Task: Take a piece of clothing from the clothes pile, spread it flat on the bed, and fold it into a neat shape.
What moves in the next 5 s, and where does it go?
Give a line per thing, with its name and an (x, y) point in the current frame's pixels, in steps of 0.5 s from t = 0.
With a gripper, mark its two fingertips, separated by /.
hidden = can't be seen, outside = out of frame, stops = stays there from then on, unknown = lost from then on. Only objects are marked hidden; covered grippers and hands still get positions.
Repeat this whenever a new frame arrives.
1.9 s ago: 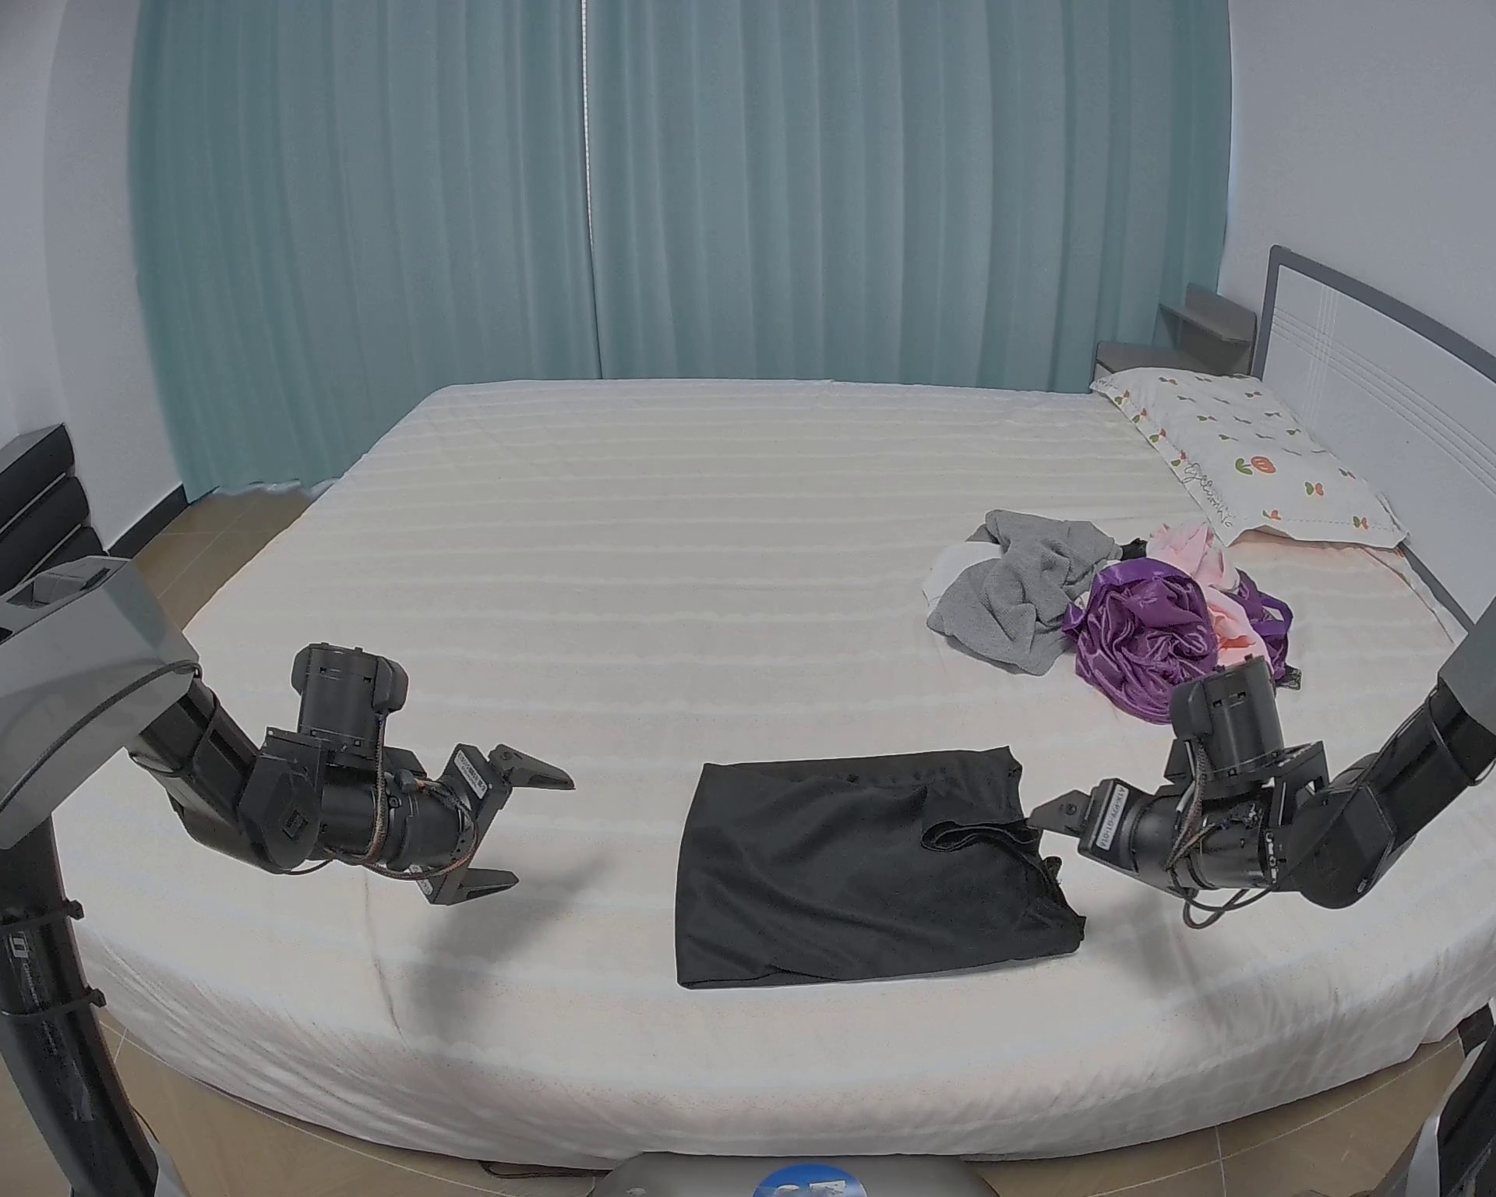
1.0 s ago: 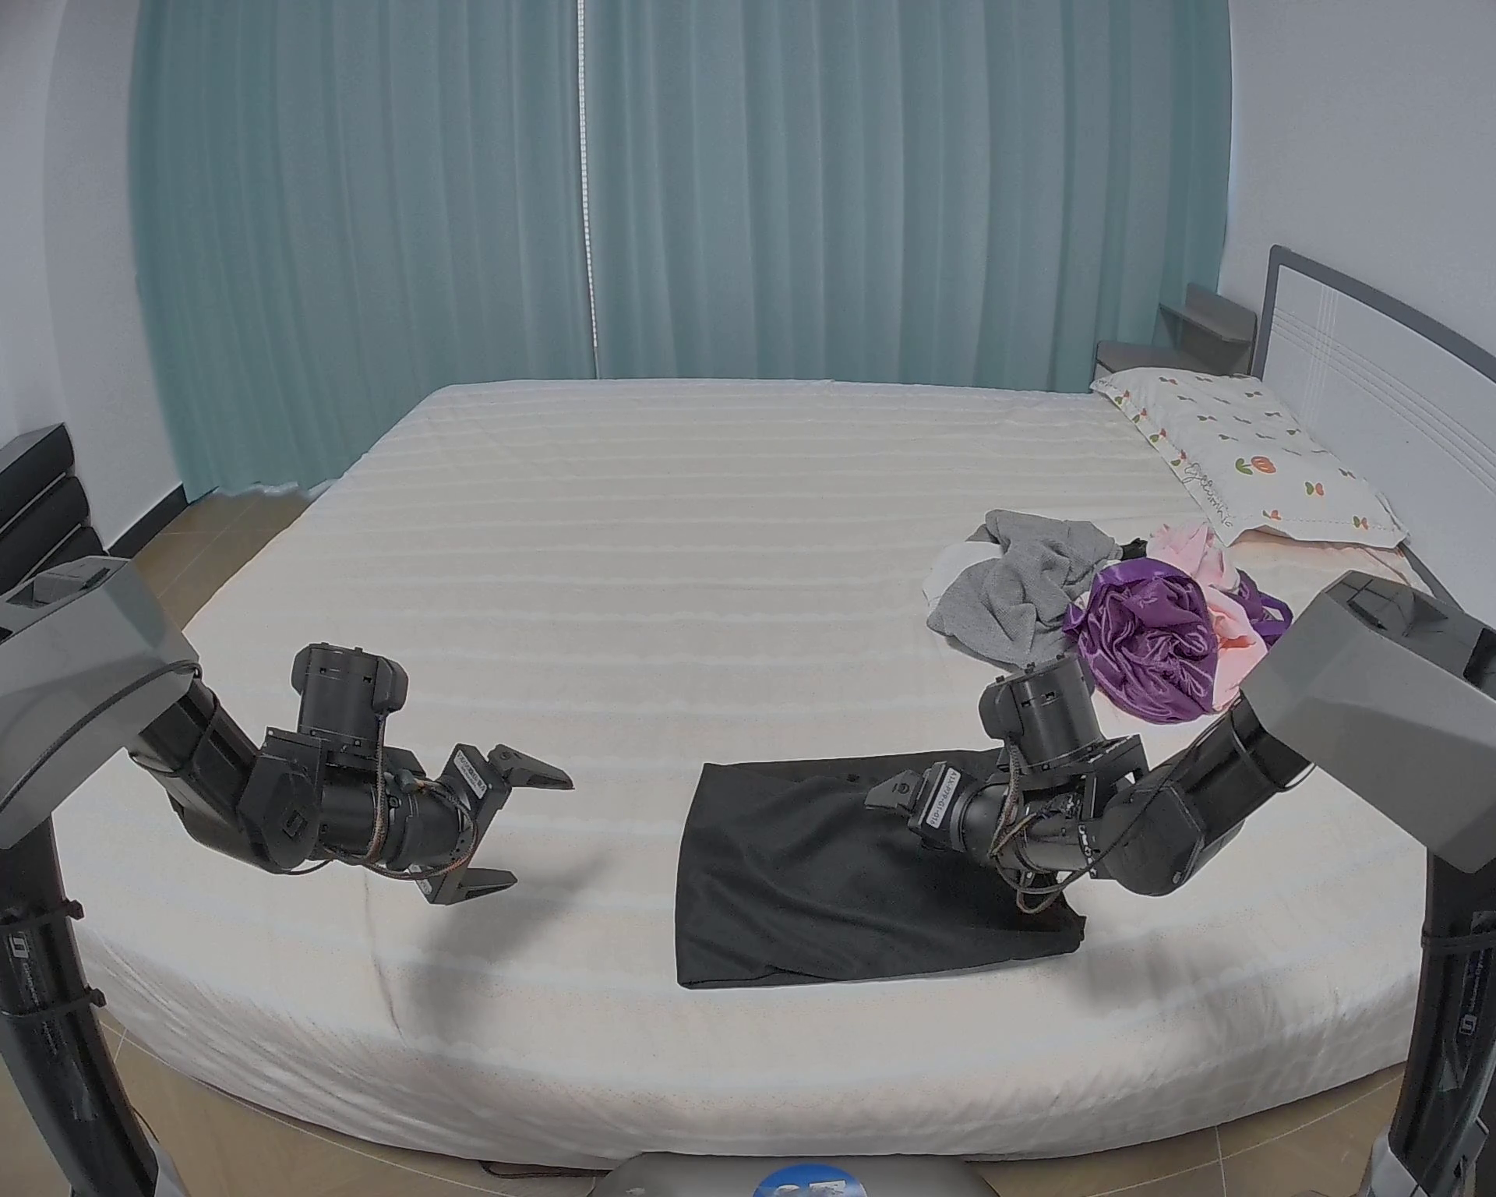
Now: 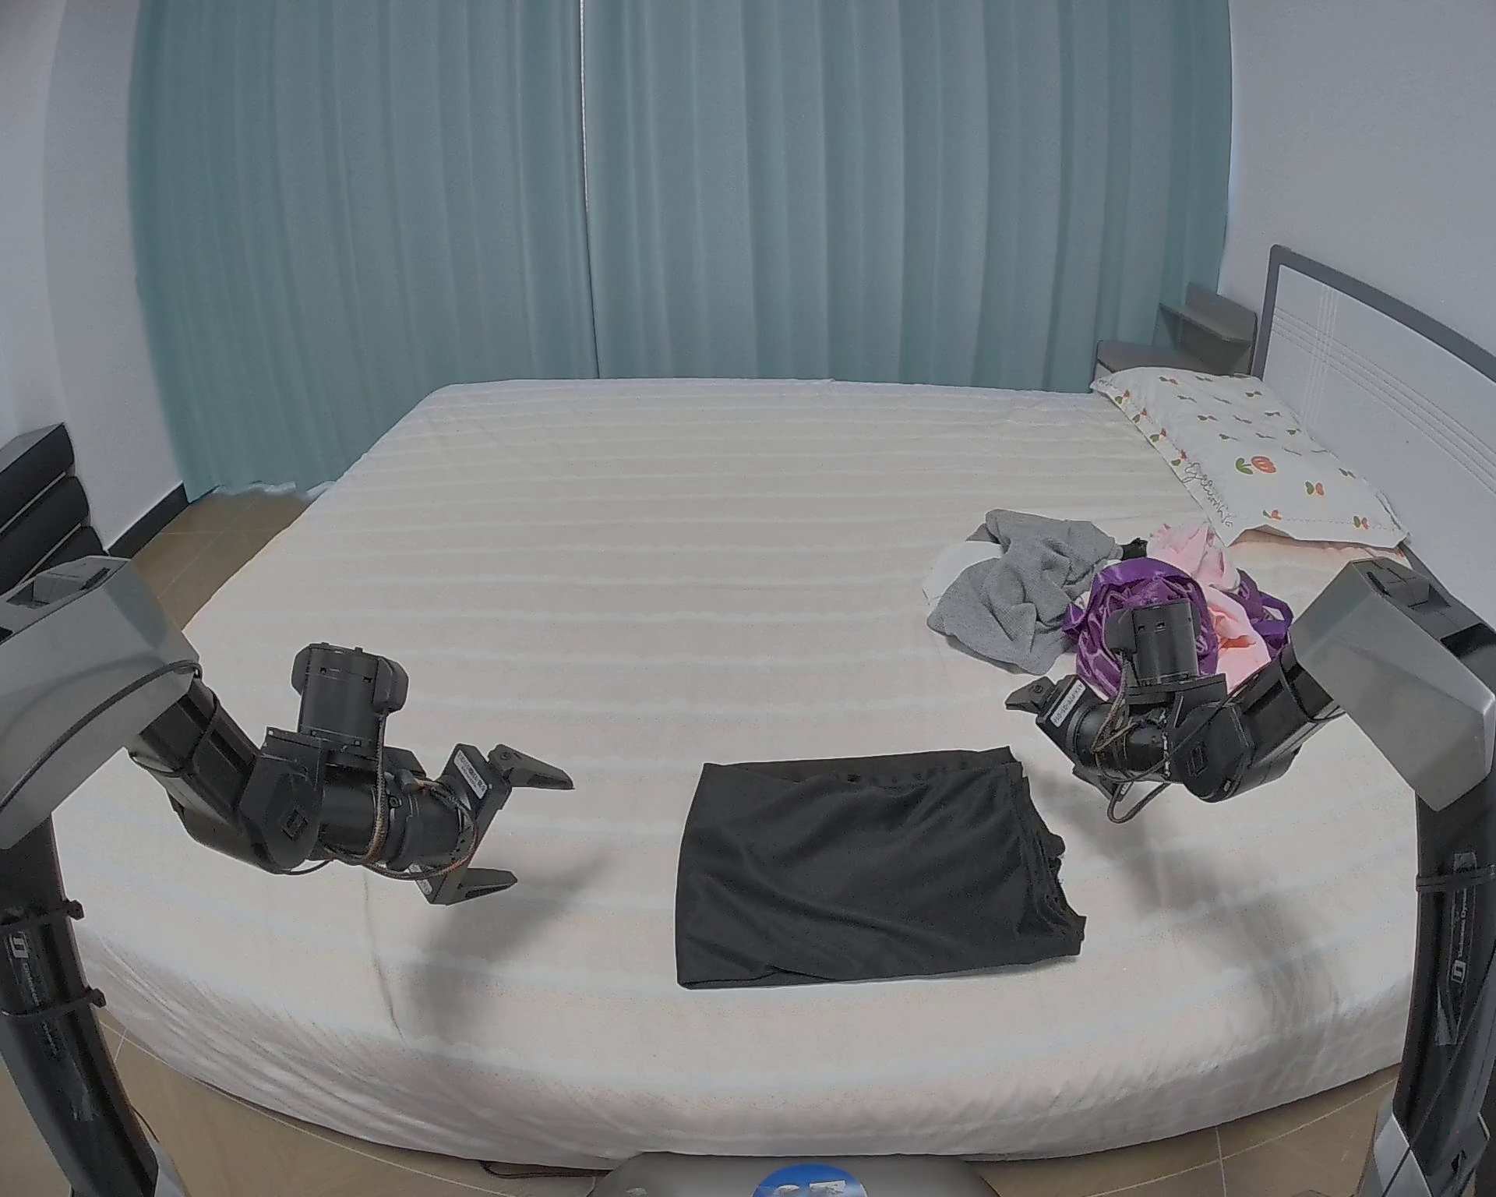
robot's left gripper: (514, 873)/(567, 782) (515, 874)/(568, 782) (560, 819)/(624, 733) (678, 776)/(754, 704) (698, 797)/(776, 735) (700, 767)/(704, 763) (665, 759)/(669, 756) (647, 785)/(697, 738) (593, 801)/(661, 720) (547, 829)/(600, 727) (542, 855)/(593, 754)
robot's right gripper: (1015, 706)/(1078, 770) (994, 752)/(1014, 771) (1040, 746)/(1043, 749) (1046, 746)/(1049, 750) (1036, 751)/(1039, 754) (1036, 750)/(1040, 753) (1037, 739)/(1040, 743) (1006, 728)/(1048, 770) (1034, 736)/(1097, 792) (1031, 788)/(1094, 833) (1011, 849)/(1071, 884)

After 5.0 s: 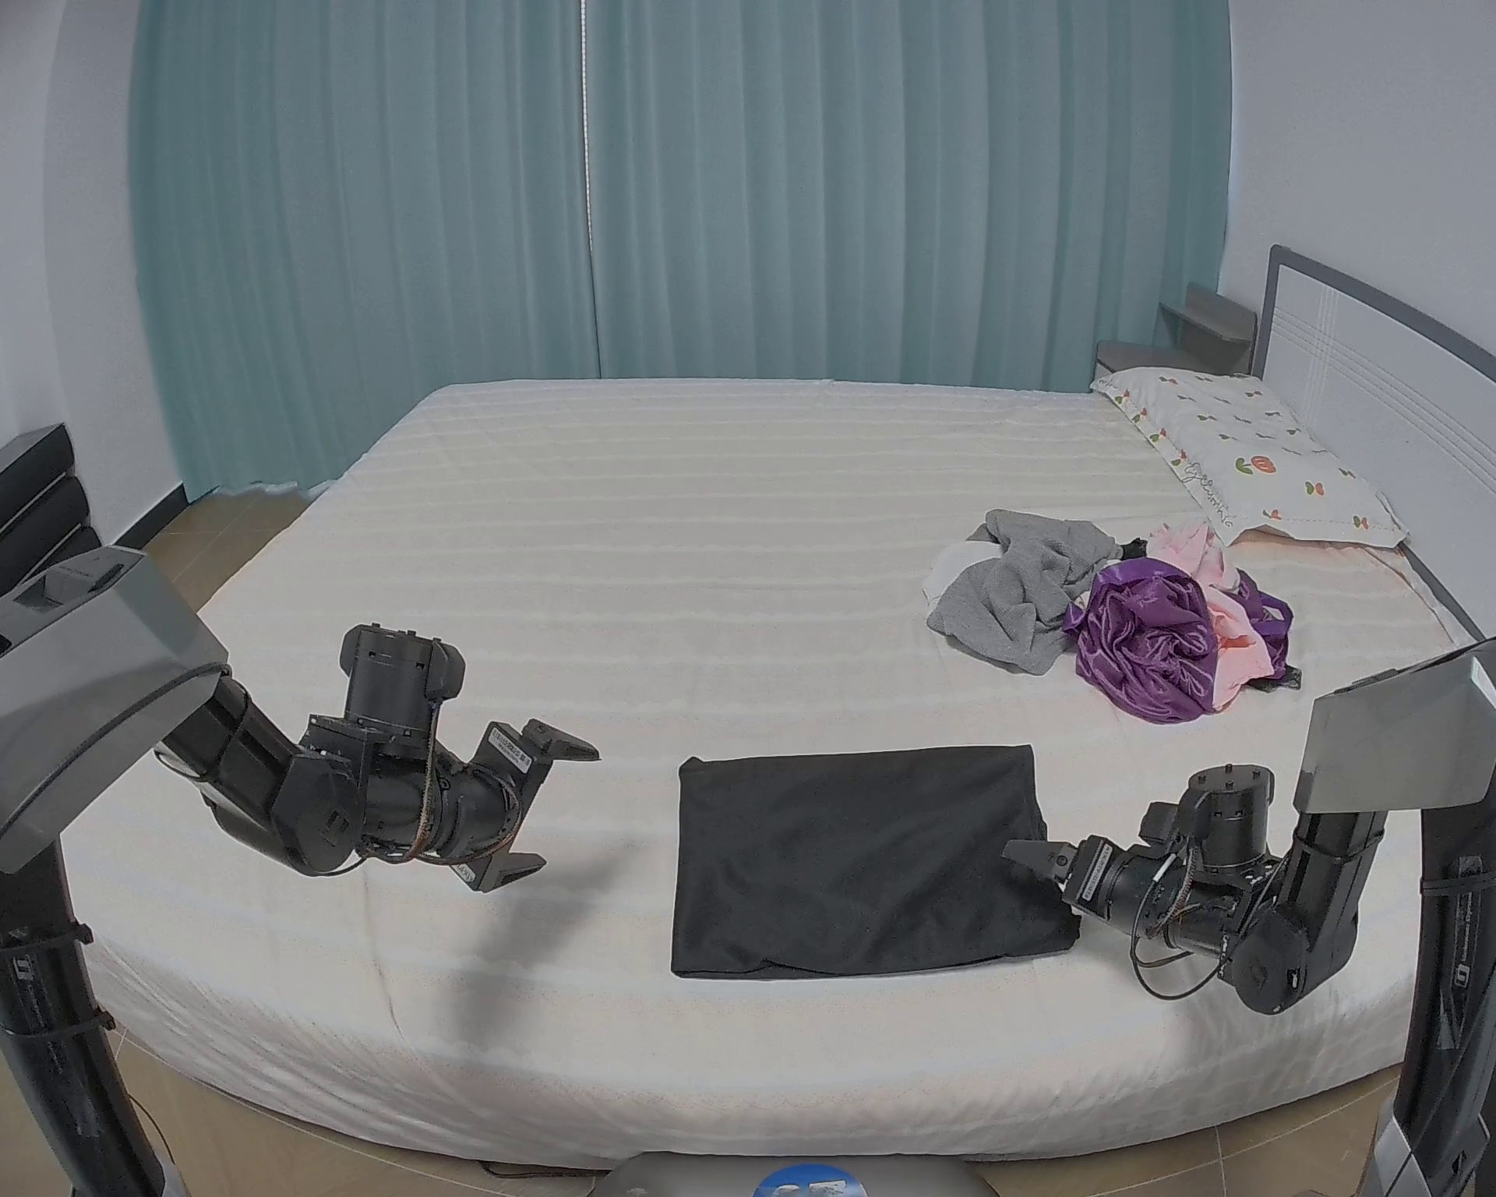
black folded garment: (865, 863) (872, 865) (872, 865) (872, 865) (872, 865) (873, 865) (874, 865) (872, 865) (870, 865) (849, 870) (823, 876)
robot's left gripper: (542, 855)/(593, 754) (539, 864)/(590, 763) (539, 867)/(590, 766) (538, 873)/(590, 772) (540, 880)/(593, 781) (539, 880)/(593, 782) (540, 882)/(594, 783) (541, 881)/(594, 781) (552, 887)/(605, 786) (569, 893)/(625, 792) (565, 870)/(631, 782)
robot's right gripper: (1011, 849)/(1071, 884) (1066, 904)/(1070, 905) (1045, 883)/(1091, 903) (1013, 773)/(1068, 822) (1003, 734)/(1049, 793) (1030, 752)/(1032, 755) (1034, 752)/(1037, 757) (1044, 712)/(1081, 780) (1111, 737)/(1145, 805) (1108, 768)/(1142, 837) (1093, 788)/(1125, 860)

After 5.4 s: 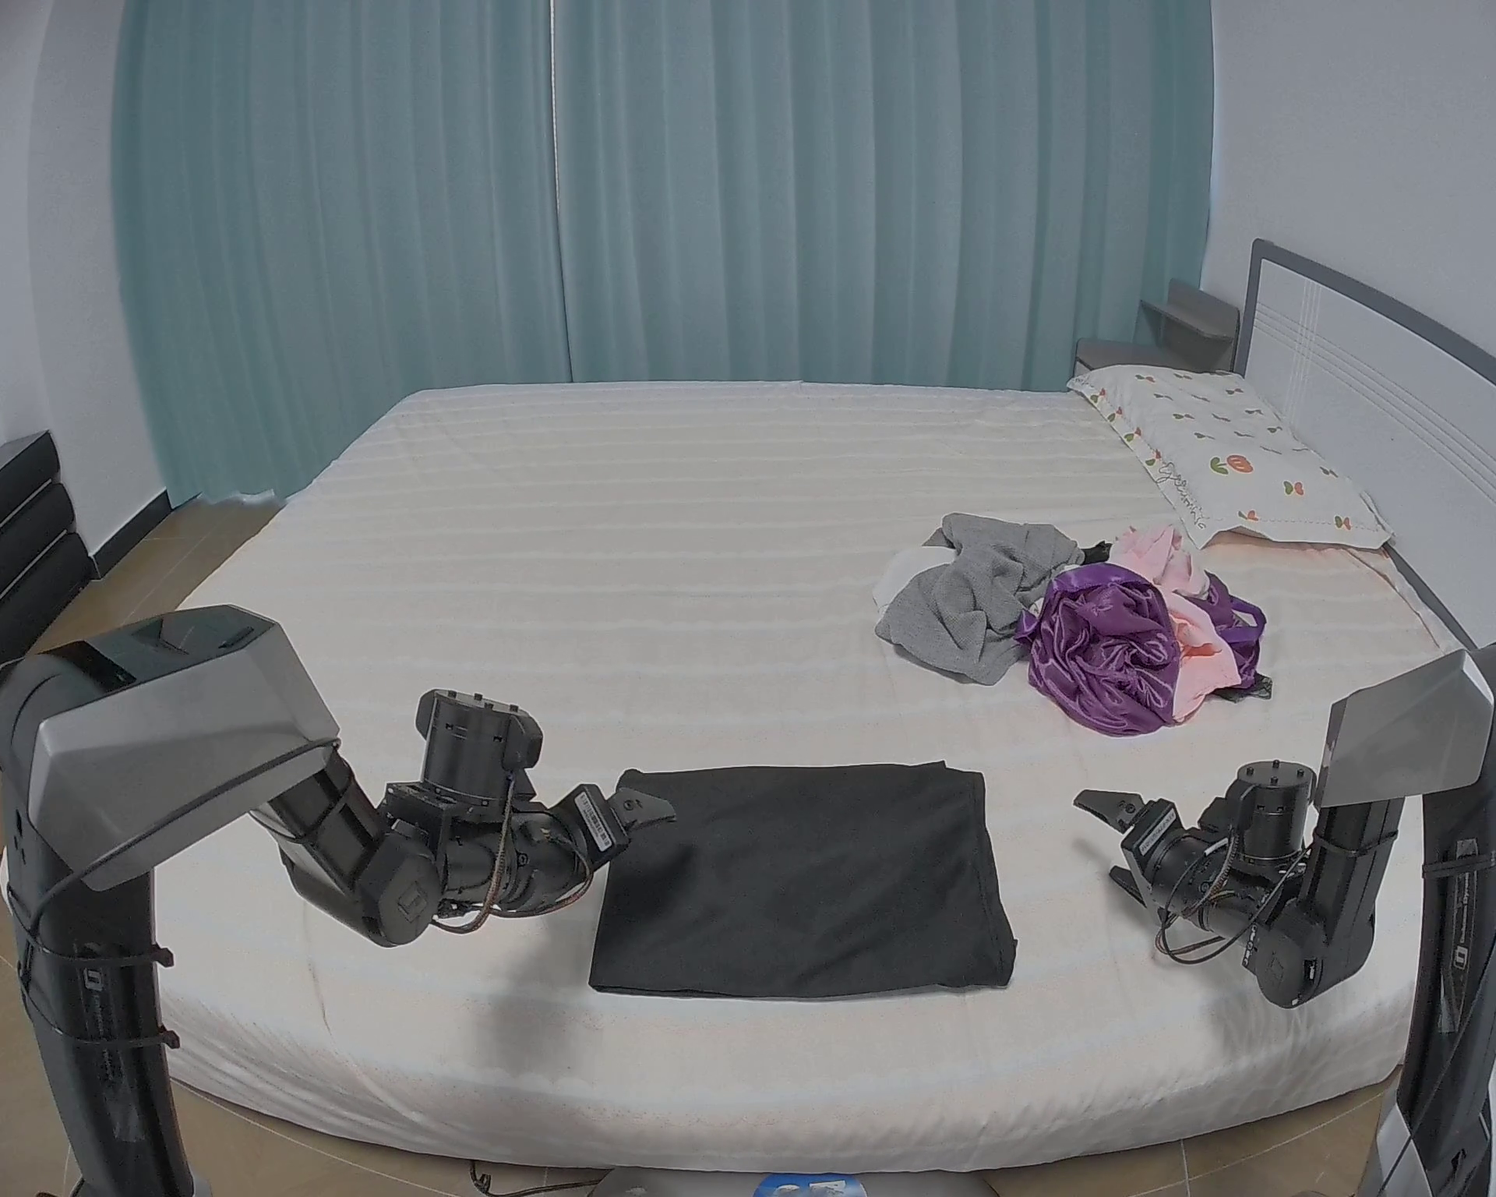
black folded garment: (802, 881) (802, 881) (799, 881) (788, 885) (782, 886) (778, 887) (773, 890) (766, 891) stops
robot's left gripper: (583, 868)/(663, 808) (600, 872)/(683, 822) (639, 860)/(644, 857) (613, 869)/(619, 865) (597, 866)/(603, 862) (592, 860)/(597, 856) (584, 856)/(590, 851) (577, 851)/(583, 846) (572, 862)/(577, 858) (571, 860)/(576, 855) (548, 882)/(605, 833)

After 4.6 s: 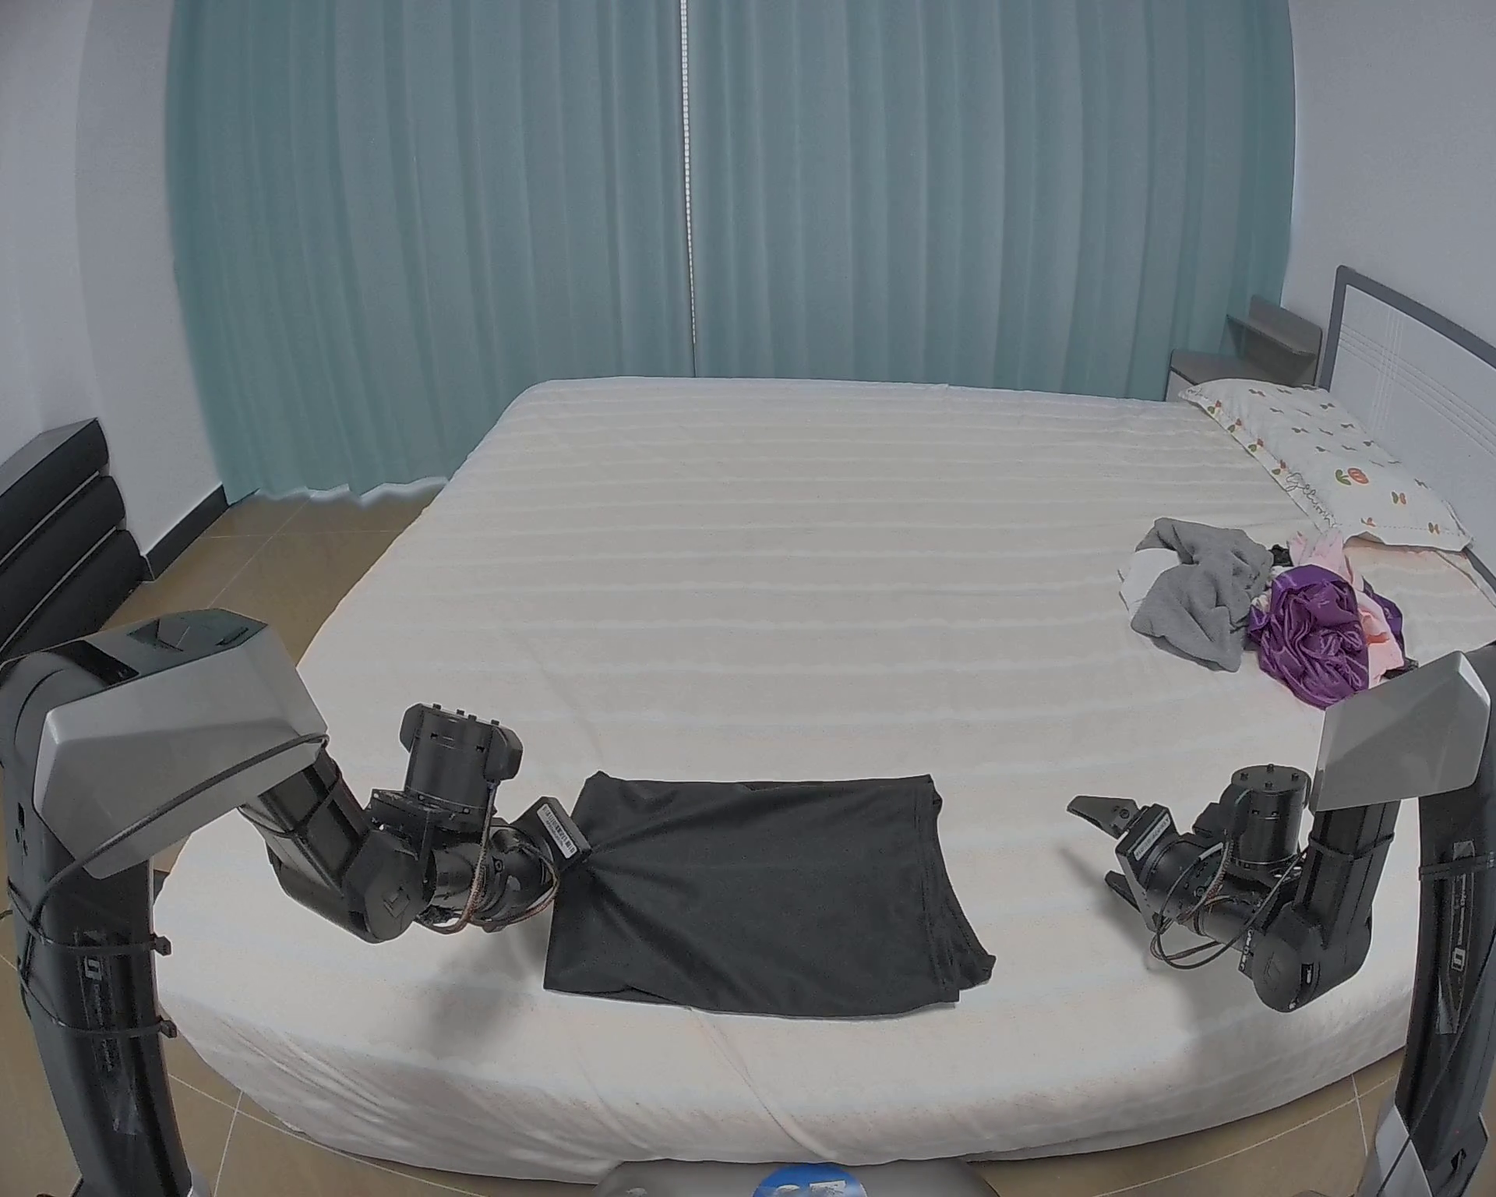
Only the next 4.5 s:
robot's left gripper: (572, 860)/(577, 856) (540, 888)/(614, 825) (501, 813)/(564, 726) (329, 619)/(390, 507) (57, 592)/(104, 488) outside outside outside/(42, 950) (44, 976)/(141, 1023) (41, 979)/(131, 1014)
robot's right gripper: (1078, 805)/(1111, 876) (1077, 805)/(1111, 876) (1113, 752)/(1142, 827) (1249, 660)/(1292, 707) (1376, 760)/(1428, 751) (1421, 962)/(1488, 892) outside (1427, 987)/outside (1398, 1014)/(1479, 955) (1400, 1012)/(1480, 954)

